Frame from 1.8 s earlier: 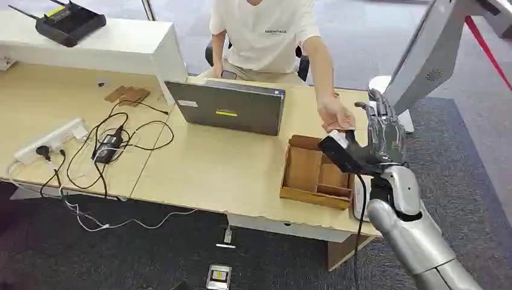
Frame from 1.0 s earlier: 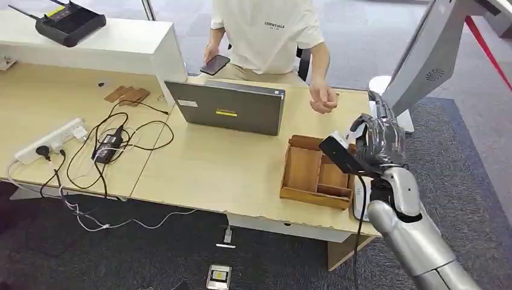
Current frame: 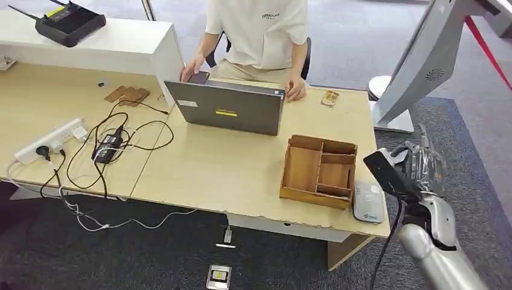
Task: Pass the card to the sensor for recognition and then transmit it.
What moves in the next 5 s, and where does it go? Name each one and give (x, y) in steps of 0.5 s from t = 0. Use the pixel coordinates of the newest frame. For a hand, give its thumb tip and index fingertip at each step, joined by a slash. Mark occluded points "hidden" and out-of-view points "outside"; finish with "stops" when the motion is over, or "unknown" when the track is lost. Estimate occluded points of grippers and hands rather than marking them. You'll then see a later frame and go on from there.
white card: (398, 156) (389, 177) (379, 189) (375, 193) (374, 184) (372, 168) (363, 148) (341, 123) hidden hidden (327, 111)
robot hand: (397, 159)/(390, 155) (388, 181)/(382, 175) (380, 193)/(374, 189) (376, 197)/(370, 193) (375, 188)/(369, 183) (373, 173)/(367, 167) (364, 153)/(358, 147) (343, 126)/(336, 121) (334, 123)/(328, 119) (329, 125)/(323, 125) (328, 129)/(324, 104)
human hand on the left: (197, 72)/(185, 81) (201, 70)/(188, 80) (217, 77)/(209, 84) (229, 82)/(227, 88) (230, 79)/(225, 87) (227, 72)/(216, 84) (221, 70)/(207, 81) (212, 77)/(197, 79) (207, 77)/(193, 78) (204, 76)/(190, 78) (203, 75)/(189, 78)
human hand on the right: (286, 91)/(288, 99) (286, 90)/(286, 99) (284, 89)/(285, 97) (284, 91)/(287, 99) (286, 92)/(288, 100) (287, 89)/(289, 98) (295, 88)/(299, 99) (311, 89)/(322, 105) (317, 99)/(327, 109) (320, 113)/(328, 113) (324, 112)/(331, 112)

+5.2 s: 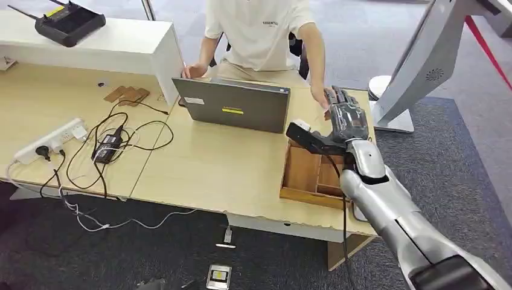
white card: (327, 111) (303, 100) (302, 101) (301, 101) (300, 101) (300, 102) (300, 102) (301, 101) (303, 100) (304, 103) (306, 107)
robot hand: (329, 131)/(326, 90) (330, 141)/(338, 95) (346, 165)/(352, 122) (363, 189)/(366, 149) (354, 195)/(361, 153) (345, 202)/(355, 158) (340, 204)/(349, 164) (336, 207)/(346, 167) (330, 209)/(338, 167) (326, 211)/(334, 170) (331, 201)/(326, 196)
human hand on the right: (326, 109)/(332, 111) (303, 96)/(312, 98) (303, 97)/(310, 99) (302, 97)/(308, 100) (302, 97)/(308, 101) (302, 98)/(307, 102) (302, 98)/(307, 102) (302, 97)/(308, 101) (304, 95)/(310, 99) (304, 99)/(308, 105) (303, 104)/(311, 110)

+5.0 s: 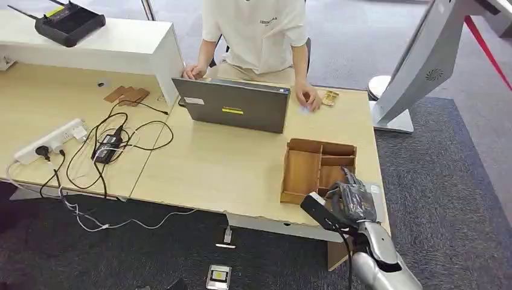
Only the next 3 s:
gold patterned card: hidden hidden (350, 150) (353, 113) (334, 87) hidden hidden
robot hand: (331, 201)/(326, 196) (336, 192)/(331, 187) (354, 151)/(348, 143) (357, 119)/(350, 112) (330, 90)/(325, 83) (314, 93)/(313, 79) (313, 91)/(325, 49)
human hand on the right: (303, 104)/(311, 110) (297, 102)/(304, 109) (299, 100)/(303, 109) (313, 93)/(316, 107) (312, 88)/(322, 95) (308, 87)/(314, 98) (306, 91)/(314, 101)

